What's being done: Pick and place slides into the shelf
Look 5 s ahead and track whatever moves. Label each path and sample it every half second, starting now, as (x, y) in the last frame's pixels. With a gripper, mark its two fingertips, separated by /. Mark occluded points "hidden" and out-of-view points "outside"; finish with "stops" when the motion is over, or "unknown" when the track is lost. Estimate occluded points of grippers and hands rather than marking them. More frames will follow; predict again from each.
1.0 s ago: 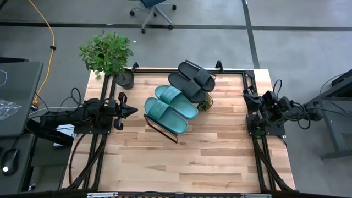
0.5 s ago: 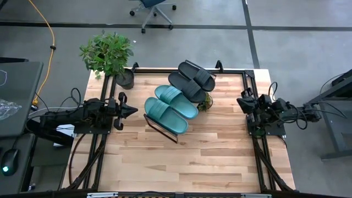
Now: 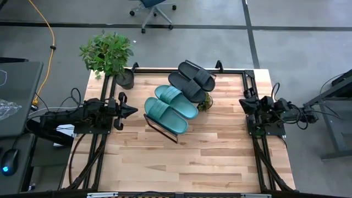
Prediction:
robot's right gripper: (239, 100)/(239, 100) (232, 102)/(232, 102) (222, 109)/(222, 109) (221, 116)/(221, 116) stops

